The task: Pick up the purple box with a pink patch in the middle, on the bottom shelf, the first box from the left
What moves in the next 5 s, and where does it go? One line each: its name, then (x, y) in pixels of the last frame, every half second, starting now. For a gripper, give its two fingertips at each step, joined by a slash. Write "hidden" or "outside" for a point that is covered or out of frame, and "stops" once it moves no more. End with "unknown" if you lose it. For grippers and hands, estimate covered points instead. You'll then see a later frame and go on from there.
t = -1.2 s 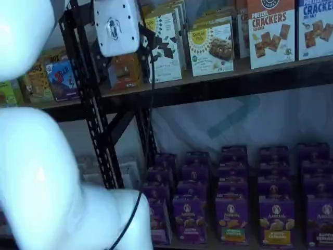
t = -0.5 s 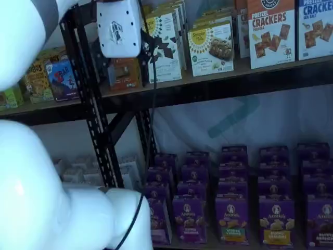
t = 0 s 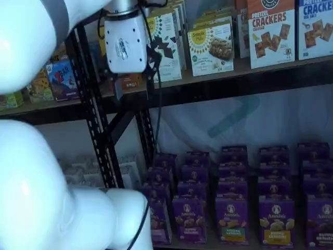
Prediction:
gripper: (120, 94)/(149, 95) (126, 110)/(154, 110) (131, 124)/(157, 125) (135, 138)/(160, 139) (138, 152)/(162, 153) (143, 166)/(166, 168) (144, 176)/(166, 177) (145, 183)/(166, 184) (143, 192)/(164, 194) (143, 201)/(163, 203) (145, 203)/(163, 205)

